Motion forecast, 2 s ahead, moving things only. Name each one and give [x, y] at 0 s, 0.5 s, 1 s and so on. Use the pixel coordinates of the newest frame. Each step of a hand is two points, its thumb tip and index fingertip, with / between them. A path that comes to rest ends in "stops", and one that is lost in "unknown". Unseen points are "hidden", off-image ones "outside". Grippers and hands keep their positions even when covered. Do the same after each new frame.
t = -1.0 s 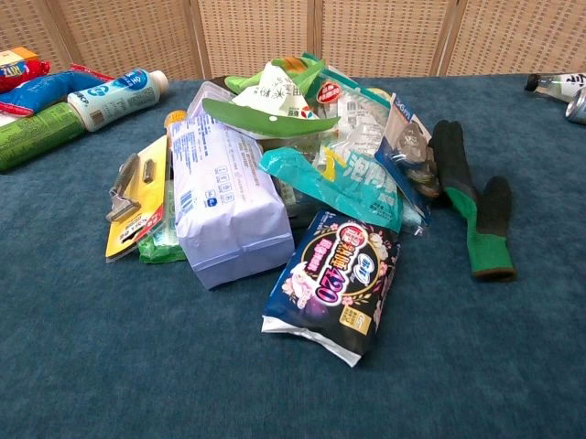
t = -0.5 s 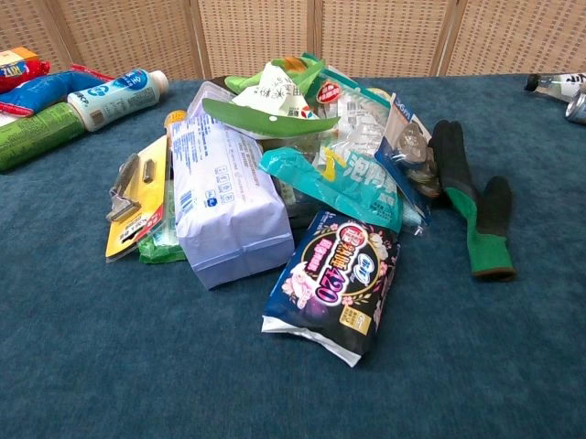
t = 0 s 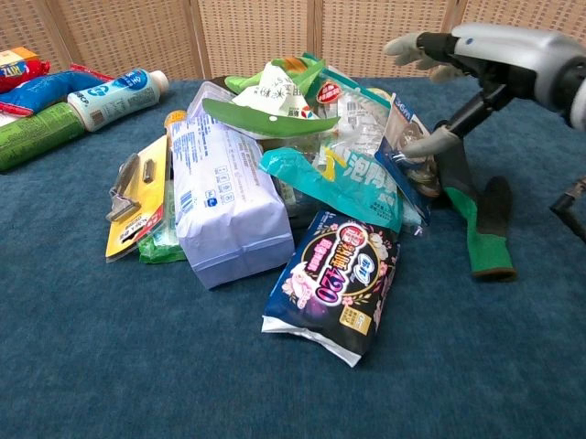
green and white bag: [271, 99] [271, 99] [264, 100] [245, 119] [258, 54]
lavender tissue pack: [228, 190] [228, 190] [225, 190] [205, 209] [210, 209]
yellow razor package: [138, 198] [138, 198] [138, 198] [122, 203] [119, 204]
green plastic packet: [165, 226] [165, 226] [164, 227] [143, 237] [139, 240]
teal and clear bag: [342, 151] [342, 151] [342, 153] [351, 165] [351, 164]
small orange-yellow item: [176, 127] [176, 127] [174, 127] [159, 130] [158, 131]
right robot hand: [402, 152]/[385, 49] [327, 118]/[315, 27] [281, 120]/[263, 52] [256, 130]/[259, 79] [260, 57]/[271, 19]

